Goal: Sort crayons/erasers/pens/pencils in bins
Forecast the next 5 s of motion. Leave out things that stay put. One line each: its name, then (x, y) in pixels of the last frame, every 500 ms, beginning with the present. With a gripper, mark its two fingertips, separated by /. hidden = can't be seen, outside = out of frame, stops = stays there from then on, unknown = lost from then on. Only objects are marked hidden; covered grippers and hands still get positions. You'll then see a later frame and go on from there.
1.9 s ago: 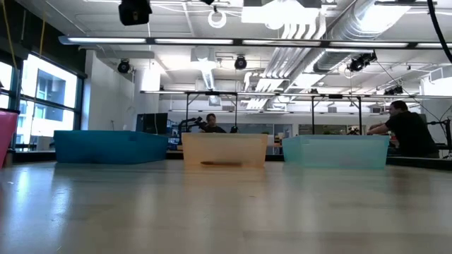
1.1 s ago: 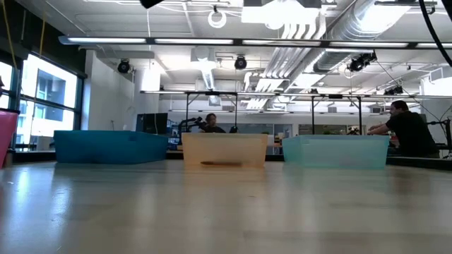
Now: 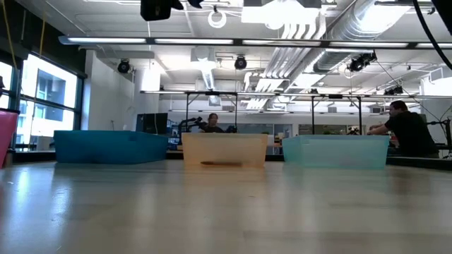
robot's left gripper: (183, 9)/outside (185, 10)/outside (187, 3)/outside (187, 3)/(187, 1) (185, 15)/(186, 14) (135, 22)/(135, 20) outside outside outside outside outside
robot's right gripper: (191, 1)/(195, 3) (188, 1)/(193, 3) (188, 2)/(193, 4) (188, 1)/(193, 4) outside outside (227, 9)/(237, 13) stops

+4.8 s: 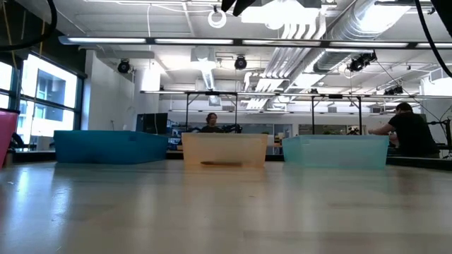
robot's left gripper: outside outside outside outside outside (84, 1)/(84, 1) (86, 17)/(86, 17) (102, 34)/(102, 34) stops
robot's right gripper: (226, 12)/(236, 16) (226, 12)/(236, 16) outside/(224, 3) outside outside outside outside outside (343, 7)/(349, 16) (346, 28)/(346, 44) (354, 57)/(350, 74)

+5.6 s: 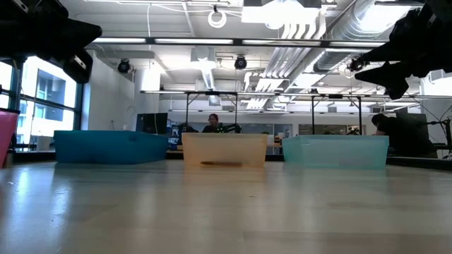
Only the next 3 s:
robot's right gripper: (361, 62)/(354, 78) (357, 85)/(358, 100) (361, 91)/(360, 103) stops

